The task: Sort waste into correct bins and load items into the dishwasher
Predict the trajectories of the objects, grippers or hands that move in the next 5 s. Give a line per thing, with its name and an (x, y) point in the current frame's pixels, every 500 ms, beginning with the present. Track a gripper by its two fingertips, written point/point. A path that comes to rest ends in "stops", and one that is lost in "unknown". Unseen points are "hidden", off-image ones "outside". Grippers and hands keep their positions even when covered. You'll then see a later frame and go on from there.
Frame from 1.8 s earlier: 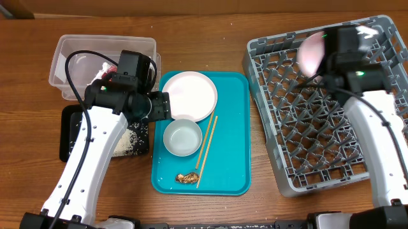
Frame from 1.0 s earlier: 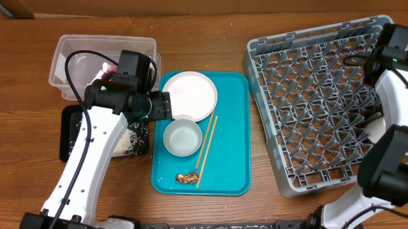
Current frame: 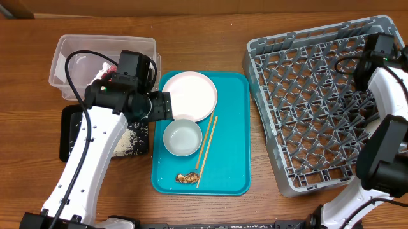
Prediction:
robot's left gripper: (142, 114)/(169, 110) (142, 114)/(170, 110) (144, 124)/(173, 121) (170, 159)/(197, 168) (176, 167)/(201, 178) (177, 172)/(196, 181) (183, 174)/(201, 182) (185, 177)/(201, 184) (185, 178)/(201, 183) (187, 181)/(198, 184) (188, 178)/(194, 180)
robot's right gripper: (406, 94)/(407, 95) (377, 81)/(393, 92) (331, 90)/(353, 107) (320, 89)/(343, 105) stops

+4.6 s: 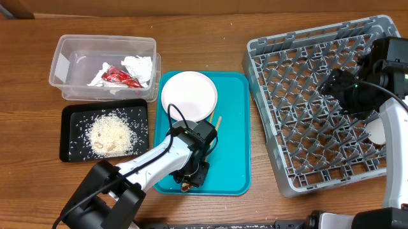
brown food scrap: (187, 182) hidden hidden (96, 127) (98, 130) (98, 133) (98, 134) hidden hidden hidden (98, 136)
robot's left gripper: (188, 181)/(197, 184) (188, 172)/(194, 174) (172, 138)/(176, 139) (111, 122)/(115, 121) (94, 125)/(97, 123) (96, 134)/(104, 130) (92, 118)/(105, 111) (149, 113)/(164, 112) (131, 122)/(151, 118) (93, 132)/(126, 115) (93, 132)/(126, 115)
robot's right gripper: (320, 89)/(343, 105) (320, 89)/(343, 105) (320, 90)/(343, 105) (320, 90)/(343, 106) (320, 91)/(343, 106) (320, 91)/(343, 107) (319, 91)/(343, 107) (319, 91)/(343, 106) (270, 92)/(295, 96) (212, 117)/(237, 113) (200, 137)/(216, 134)

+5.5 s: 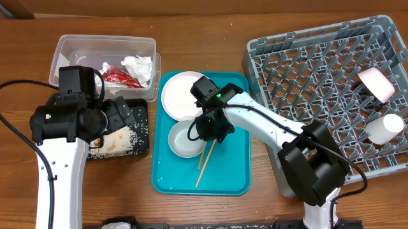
grey bowl: (187, 139) (189, 140) (244, 76) (300, 41) (359, 46) (367, 51) (354, 59) hidden (333, 67) stops
robot's right gripper: (206, 138)/(210, 137) (208, 137)/(208, 137) (233, 90)/(233, 90) (363, 34)/(363, 34) (388, 55)/(389, 55) (371, 63)/(372, 64) (346, 76)/(354, 78) (310, 64)/(327, 73) (234, 105)/(252, 108) (211, 139)/(228, 140) (212, 146)/(229, 148)

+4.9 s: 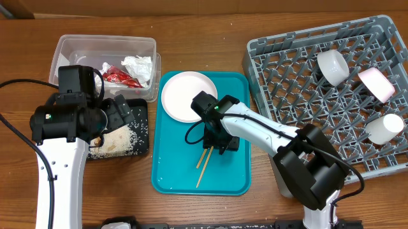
wooden chopstick: (210, 153) (216, 155) (220, 154) (240, 122) (279, 116) (284, 140) (286, 138) (285, 134) hidden hidden hidden
wooden chopstick: (212, 135) (212, 135) (212, 135) (212, 135) (212, 135) (212, 135) (212, 135) (212, 135) (215, 137) (220, 141) (237, 137)
robot's right gripper: (212, 146)/(229, 148) (218, 147)/(226, 148) (223, 146)/(224, 146) (243, 113)/(243, 113) (280, 108)/(280, 108) (278, 128)/(282, 128) (265, 97)/(274, 96) (221, 110)/(231, 111) (212, 131)/(223, 131) (221, 137)/(226, 137) (229, 141)/(229, 141)

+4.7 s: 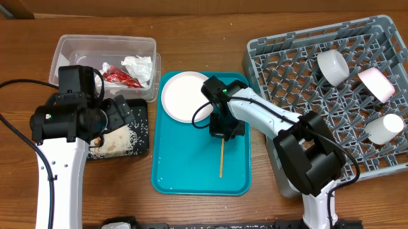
wooden chopstick: (222, 142) (246, 134) (270, 127) (288, 123) (282, 130) (281, 128) (281, 128) (281, 128) (281, 128) hidden hidden
pale pink plate: (189, 97) (189, 97) (189, 97) (189, 97) (189, 97) (189, 97) (189, 97) (189, 97) (191, 101) (196, 110) (231, 75)
robot's left gripper: (93, 131)/(126, 113) (93, 131)/(126, 113) (93, 131)/(126, 113) (94, 131)/(126, 113) (94, 131)/(127, 113) (112, 109)/(145, 100) (155, 110)/(186, 111) (111, 122)/(145, 112) (87, 132)/(120, 115) stops
robot's right gripper: (224, 137)/(224, 138) (234, 133)/(234, 133) (283, 97)/(283, 97) (287, 120)/(288, 120) (283, 125)/(293, 124) (316, 88)/(340, 97) (321, 90)/(345, 102) (259, 67)/(283, 69) (208, 96)/(228, 96) (223, 110)/(224, 110) (247, 92)/(247, 92)

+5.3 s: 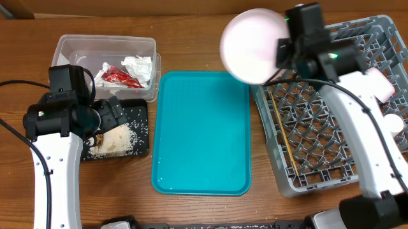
pale pink plate: (257, 46) (305, 56) (297, 67) (291, 76) (293, 76) stops
robot's left gripper: (88, 132)/(120, 115) (88, 132)/(120, 115) (88, 132)/(121, 115) (89, 132)/(121, 115) (89, 132)/(122, 115) (117, 123)/(151, 118) (113, 136)/(149, 133) (103, 148)/(141, 144) (105, 155)/(142, 151) stops
robot's right gripper: (303, 50)/(303, 50) (347, 62)/(347, 62) (330, 81)/(330, 81) (304, 85)/(316, 88) (295, 87)/(310, 92) (260, 91)/(291, 93) (278, 103)/(310, 108) (296, 121)/(332, 122) (297, 120)/(333, 122) (297, 122)/(333, 124) (301, 124)/(337, 125)

